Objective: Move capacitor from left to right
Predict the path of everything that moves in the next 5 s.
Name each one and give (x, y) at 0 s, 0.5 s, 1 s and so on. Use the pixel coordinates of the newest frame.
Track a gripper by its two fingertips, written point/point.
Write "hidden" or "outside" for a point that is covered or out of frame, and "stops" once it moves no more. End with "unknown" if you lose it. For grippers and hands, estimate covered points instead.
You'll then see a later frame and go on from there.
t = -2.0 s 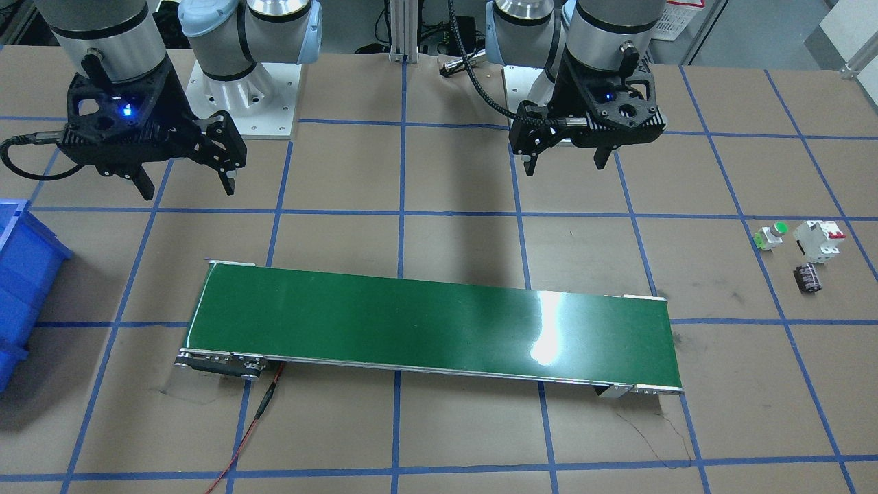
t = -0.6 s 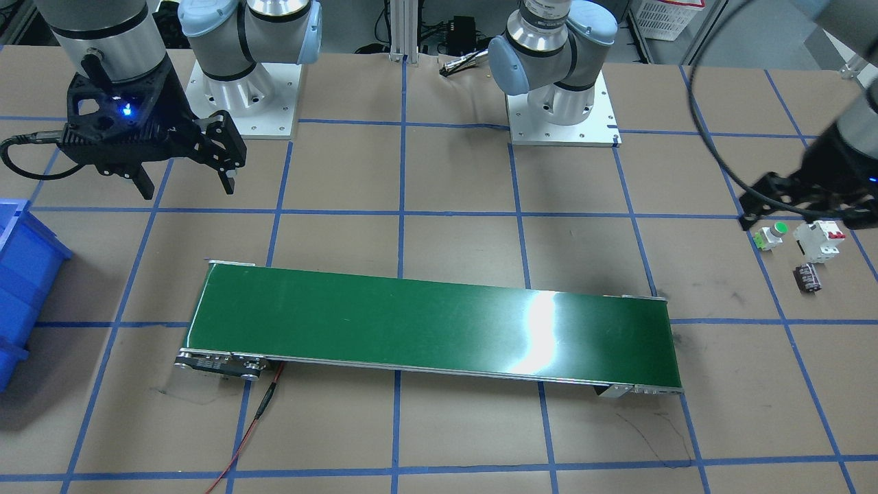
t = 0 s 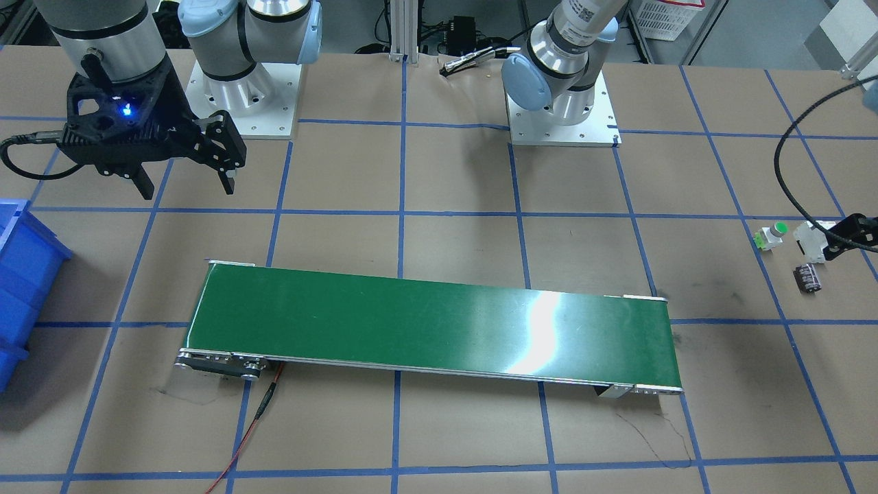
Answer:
black cylindrical capacitor: (808, 279) (808, 279) (808, 279) (808, 279) (808, 279) (808, 279) (810, 272) (806, 287) (794, 306) (730, 315) (667, 325)
robot's left gripper: outside/(828, 256) (866, 263)/(819, 259) (853, 281)/(808, 278) (840, 283)/(797, 279) (831, 282)/(793, 279) (821, 283)/(792, 280) (813, 275)/(798, 274) (840, 269)/(823, 267) (798, 309)/(778, 309) (694, 326)/(675, 328) (644, 325)/(626, 327)
robot's right gripper: (232, 193)/(157, 198) (232, 193)/(157, 198) (232, 193)/(157, 198) (232, 193)/(157, 198) (232, 193)/(158, 198) (231, 193)/(157, 198) (231, 193)/(157, 198) (228, 195)/(153, 200) (229, 223)/(154, 228) (257, 260)/(190, 269) (262, 301)/(206, 313)

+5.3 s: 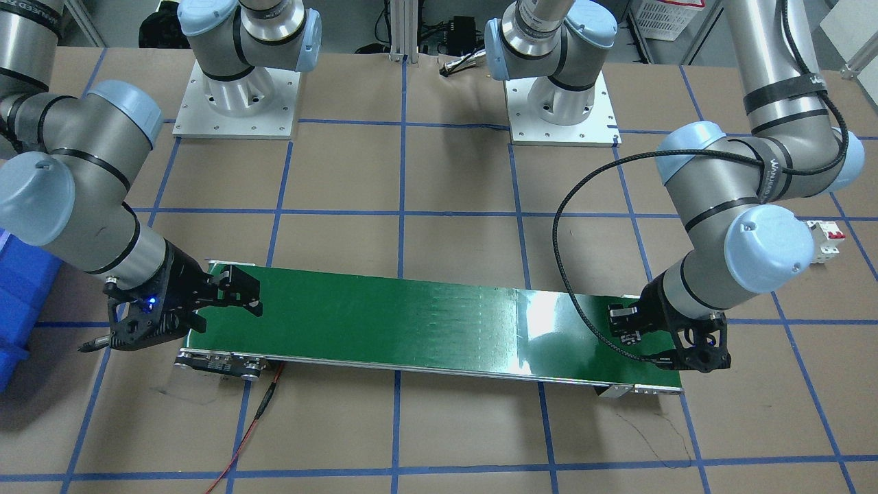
black cylindrical capacitor: (627, 331) (625, 342) (614, 344) (601, 344) (587, 343) (563, 341) (539, 339) (514, 337) (489, 334) (464, 332) (441, 330)
robot's left gripper: (633, 330)/(614, 331) (632, 350)/(614, 349) (630, 349)/(611, 348) (636, 344)/(609, 342) (631, 326)/(585, 326) (627, 256)/(571, 258) (592, 203)/(531, 207) (597, 183)/(534, 189) (617, 181)/(553, 190) stops
robot's right gripper: (262, 312)/(210, 327) (263, 312)/(212, 329) (265, 312)/(214, 329) (267, 315)/(217, 331) (271, 318)/(222, 333) (273, 319)/(225, 331) (274, 322)/(227, 331) stops

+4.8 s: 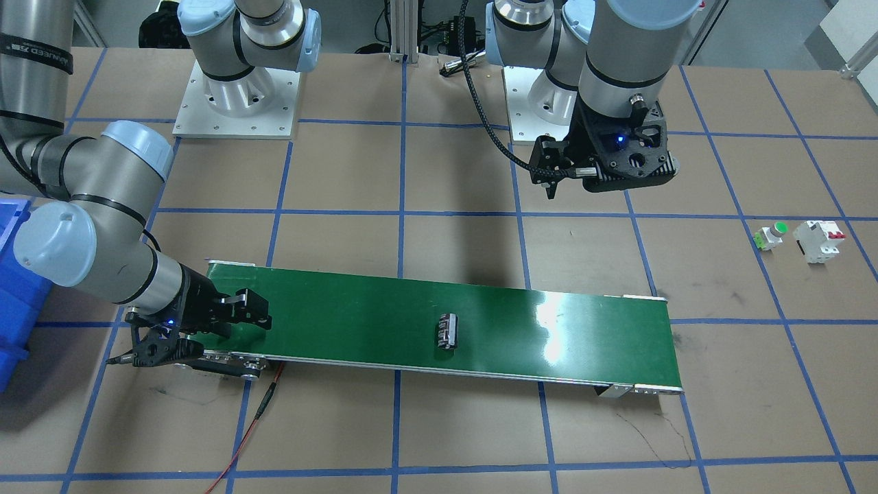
black cylindrical capacitor: (447, 331) (431, 329) (414, 328) (395, 326) (372, 324) (353, 323) (333, 322) (309, 321) (283, 319) (258, 318) (185, 314)
robot's right gripper: (273, 324)/(234, 332) (273, 324)/(231, 332) (273, 324)/(232, 332) (272, 325)/(235, 332) (269, 326)/(241, 332) (273, 324)/(233, 332) (273, 323)/(233, 332) (273, 323)/(233, 328) (282, 321)/(241, 324) (282, 318)/(242, 321) (260, 315)/(242, 316)

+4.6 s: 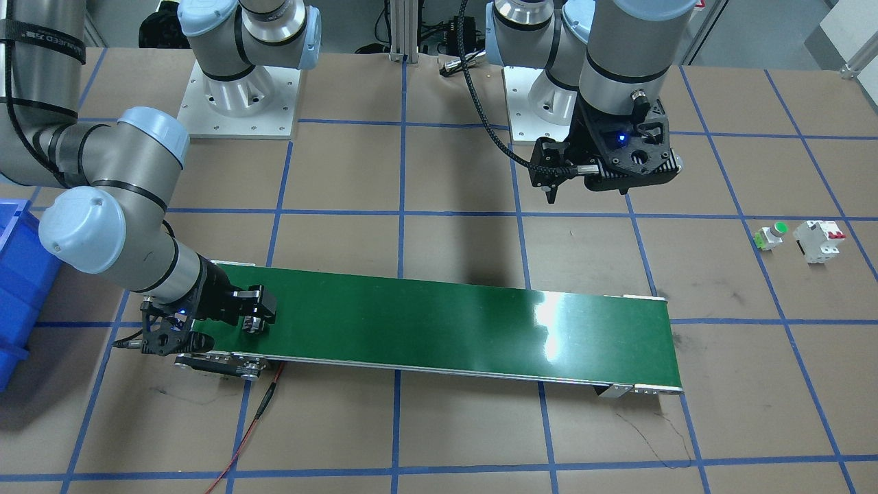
black cylindrical capacitor: (254, 318) (174, 314) (93, 309) (36, 306) hidden hidden hidden hidden hidden hidden hidden
robot's right gripper: (279, 318)/(240, 321) (258, 315)/(239, 316) (188, 317)/(166, 320) (15, 298)/outside outside outside outside outside (111, 194)/(33, 218) (238, 175)/(165, 190) (284, 170)/(213, 181)

